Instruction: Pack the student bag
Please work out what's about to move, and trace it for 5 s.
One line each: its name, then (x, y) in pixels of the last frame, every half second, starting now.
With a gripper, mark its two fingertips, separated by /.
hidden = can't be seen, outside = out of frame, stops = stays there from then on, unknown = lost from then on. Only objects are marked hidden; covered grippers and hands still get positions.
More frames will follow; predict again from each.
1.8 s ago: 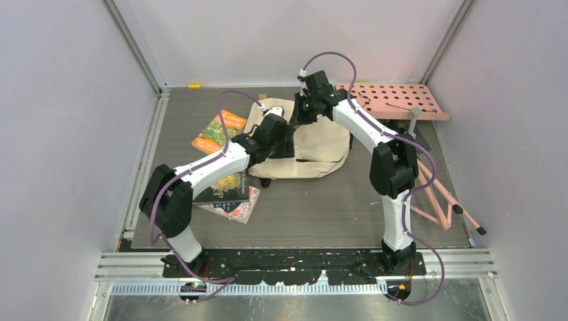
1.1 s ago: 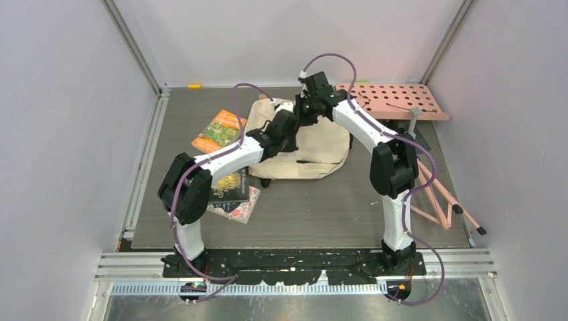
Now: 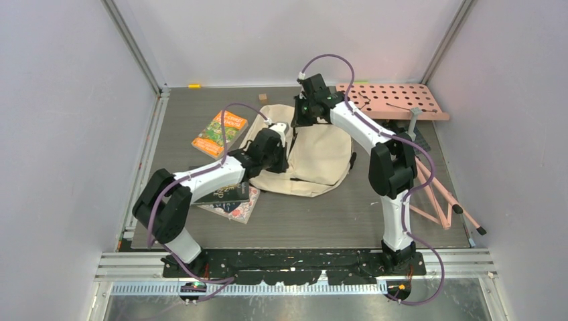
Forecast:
cream backpack: (299, 152) (298, 153) (298, 155) (297, 155) (297, 155) (298, 157) (301, 162) (303, 167) (303, 173) (300, 170) (294, 156)
black book with gold emblem: (219, 186) (218, 186) (216, 186) (216, 186) (216, 186) (216, 186) (216, 186) (215, 186) (214, 186) (212, 185) (206, 181)
robot's left gripper: (287, 166)/(288, 166) (282, 166)/(284, 166) (278, 135)/(293, 137) (282, 137)/(298, 140) (286, 138)/(302, 140) (296, 143)/(297, 143) (300, 149)/(301, 149) (298, 154)/(299, 155) (297, 157)/(297, 158) (293, 156)/(293, 156) (288, 136)/(289, 136)
robot's right gripper: (294, 125)/(294, 125) (296, 122)/(296, 122) (295, 121)/(295, 121) (295, 122)/(295, 122) (297, 122)/(297, 122) (301, 122)/(301, 122) (311, 121)/(311, 121) (318, 124)/(318, 124) (312, 114)/(328, 113) (334, 124)/(352, 126) (338, 146)/(340, 146)

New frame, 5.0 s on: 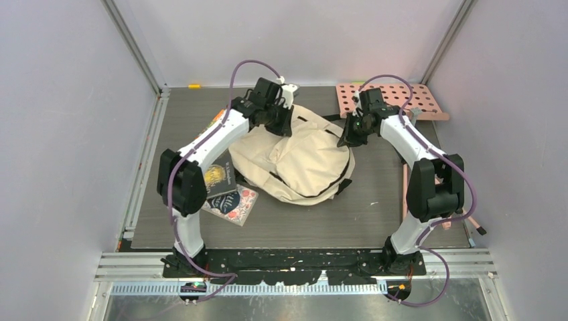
cream backpack: (294, 155) (291, 151) (288, 147) (287, 145) (287, 145) (288, 145) (290, 145) (291, 146) (293, 148) (297, 152) (301, 155)
robot's left gripper: (290, 132)/(290, 133) (292, 116)/(293, 116) (271, 120)/(289, 122) (253, 148)/(274, 144) (245, 165)/(266, 158) (254, 168)/(257, 168) (245, 155)/(248, 154) (233, 147)/(245, 145) (242, 154)/(255, 152) (253, 158)/(254, 158) (263, 164)/(263, 164)
robot's right gripper: (339, 145)/(340, 146) (325, 152)/(326, 152) (300, 149)/(317, 146) (340, 136)/(358, 139) (325, 142)/(341, 147) (317, 163)/(323, 163) (329, 169)/(329, 169) (335, 168)/(335, 168) (337, 160)/(340, 160) (318, 136)/(324, 137) (281, 134)/(291, 135)

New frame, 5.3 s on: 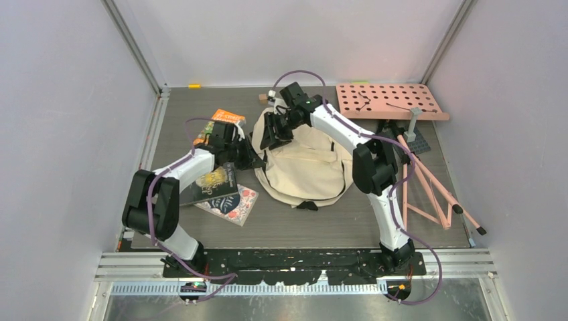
robot's right gripper: (262, 148)/(270, 148) (261, 150)/(266, 151) (262, 155)/(266, 156) (261, 158)/(264, 159) (266, 158)/(266, 158) (270, 157)/(270, 157) (271, 163)/(271, 163) (271, 169)/(271, 169) (271, 162)/(279, 161) (269, 162)/(279, 164) (268, 162)/(273, 163)

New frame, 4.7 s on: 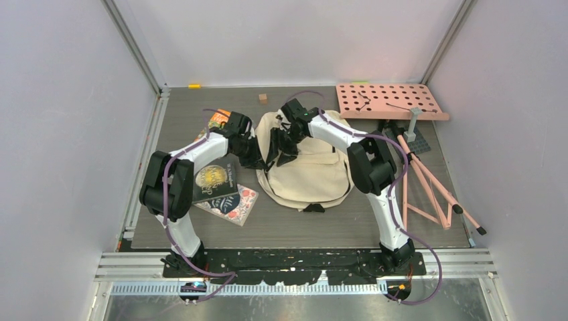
cream backpack: (307, 160) (307, 160) (307, 160) (307, 153) (308, 146) (308, 145) (308, 148) (308, 148) (309, 149) (308, 148) (304, 144)
robot's left gripper: (266, 168)/(267, 168) (266, 168)/(267, 168) (265, 168)/(266, 168) (266, 154)/(267, 153) (269, 141)/(270, 141) (271, 138)/(272, 138) (255, 145)/(266, 139) (264, 156)/(274, 149) (269, 155)/(270, 155) (270, 152)/(270, 151) (265, 140)/(265, 140)
robot's right gripper: (268, 163)/(277, 165) (268, 163)/(272, 165) (270, 163)/(270, 163) (273, 156)/(273, 156) (279, 157)/(279, 157) (281, 150)/(281, 150) (273, 154)/(273, 154) (271, 158)/(271, 158) (272, 163)/(272, 163) (280, 169)/(280, 169) (286, 170)/(286, 170)

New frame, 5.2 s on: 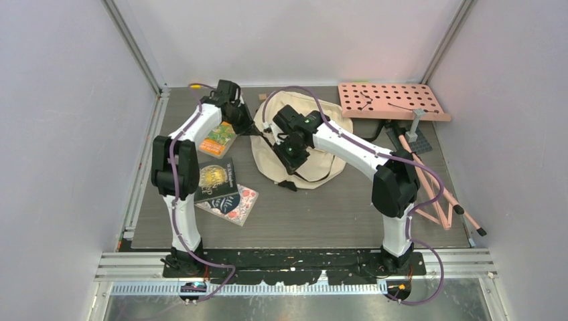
cream backpack: (301, 141) (298, 138) (298, 138) (299, 138) (299, 138) (296, 138) (293, 139) (290, 140) stops
robot's left gripper: (259, 133)/(259, 133) (252, 127)/(259, 123) (249, 142)/(262, 134) (267, 156)/(273, 152) (270, 150)/(271, 150) (264, 150)/(265, 149) (258, 155)/(259, 154) (247, 156)/(259, 152) (281, 143)/(291, 148) (291, 155)/(299, 161) (290, 169)/(295, 173)
robot's right gripper: (289, 173)/(289, 173) (292, 173)/(292, 173) (285, 168)/(285, 168) (284, 169)/(284, 169) (291, 171)/(291, 171) (302, 161)/(302, 161) (316, 162)/(316, 162) (320, 163)/(320, 163) (315, 166)/(315, 166) stops

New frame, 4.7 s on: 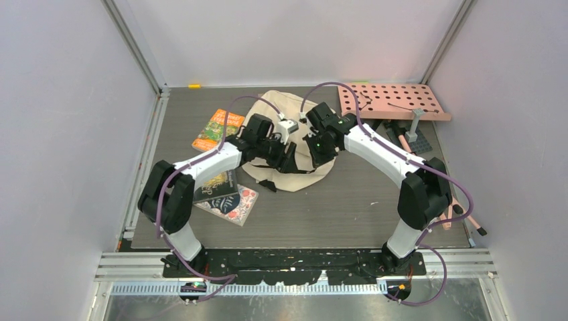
robot's left gripper: (290, 164)/(298, 170) (292, 170)/(293, 171) (285, 166)/(286, 166) (278, 163)/(279, 164) (270, 156)/(271, 157) (267, 156)/(268, 157) (261, 156)/(262, 156) (261, 150)/(276, 157) (219, 148)/(238, 141) (189, 178)/(209, 163) (187, 187)/(209, 172)
robot's right gripper: (315, 166)/(315, 166) (315, 164)/(315, 164) (321, 151)/(321, 151) (320, 159)/(320, 159) (314, 168)/(314, 168) (319, 160)/(319, 160) (323, 161)/(323, 161) (318, 151)/(333, 149) (275, 144)/(289, 135) (254, 187)/(264, 173) (248, 191)/(256, 176)

